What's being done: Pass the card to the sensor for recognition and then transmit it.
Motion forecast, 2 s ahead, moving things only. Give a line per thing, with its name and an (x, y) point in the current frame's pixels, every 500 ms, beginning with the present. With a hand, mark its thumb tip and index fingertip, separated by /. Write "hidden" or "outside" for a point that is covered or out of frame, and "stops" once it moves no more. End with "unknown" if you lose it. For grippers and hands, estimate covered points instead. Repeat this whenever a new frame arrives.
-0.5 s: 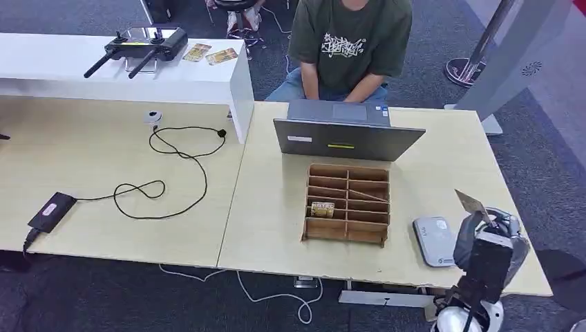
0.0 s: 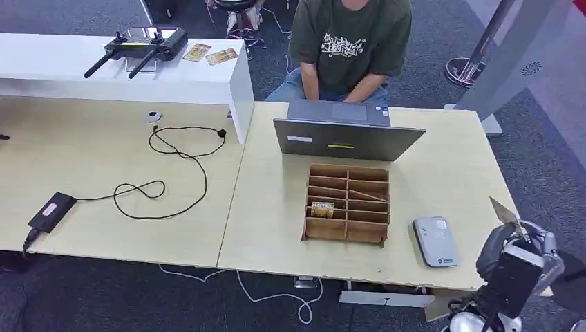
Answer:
yellow printed card: (507, 217) hidden (477, 156) (458, 132) (427, 99)
robot hand: (510, 227)/(519, 223) (513, 217)/(519, 213) (483, 176)/(486, 169) (455, 143)/(458, 134) (426, 107)/(429, 97)
human hand on the right: outside outside (323, 97)/(323, 103) (373, 57)/(369, 70) (402, 78)/(410, 80)

